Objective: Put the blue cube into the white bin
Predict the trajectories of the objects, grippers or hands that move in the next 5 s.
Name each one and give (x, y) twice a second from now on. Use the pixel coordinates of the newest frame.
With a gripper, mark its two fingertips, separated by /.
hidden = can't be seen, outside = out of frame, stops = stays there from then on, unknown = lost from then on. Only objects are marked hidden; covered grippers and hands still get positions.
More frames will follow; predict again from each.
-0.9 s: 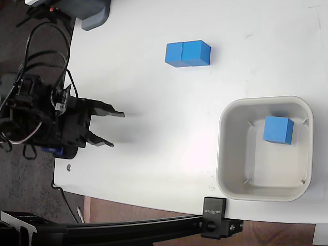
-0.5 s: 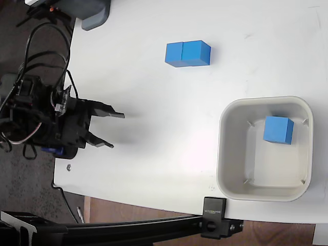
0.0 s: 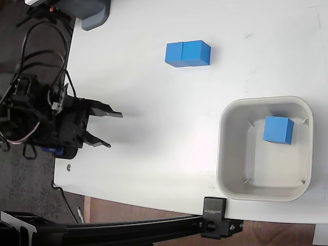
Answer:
blue cube: (178, 54) (178, 54) (178, 54) (178, 54) (178, 54) (178, 54) (178, 54) (178, 54) (175, 59) (161, 66) (186, 94)
black robot gripper: (122, 115)/(110, 146) (105, 96)/(95, 132) (145, 40)/(136, 75) (166, 40)/(156, 71) (171, 28)/(163, 58) (175, 32)/(168, 62) (180, 38)/(174, 67) (182, 41)/(178, 65) (178, 47)/(175, 69) (164, 52)/(160, 78) (189, 78)/(185, 109)

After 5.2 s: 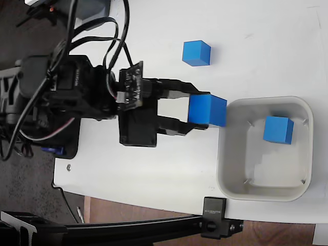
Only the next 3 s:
blue cube: (208, 110) (249, 150) (271, 162) stops
black robot gripper: (210, 94)/(208, 127) (230, 121)/(222, 161) (210, 123)/(196, 168) (151, 88)/(143, 125) (125, 104)/(117, 136) (125, 112)/(116, 144) (125, 119)/(115, 150)

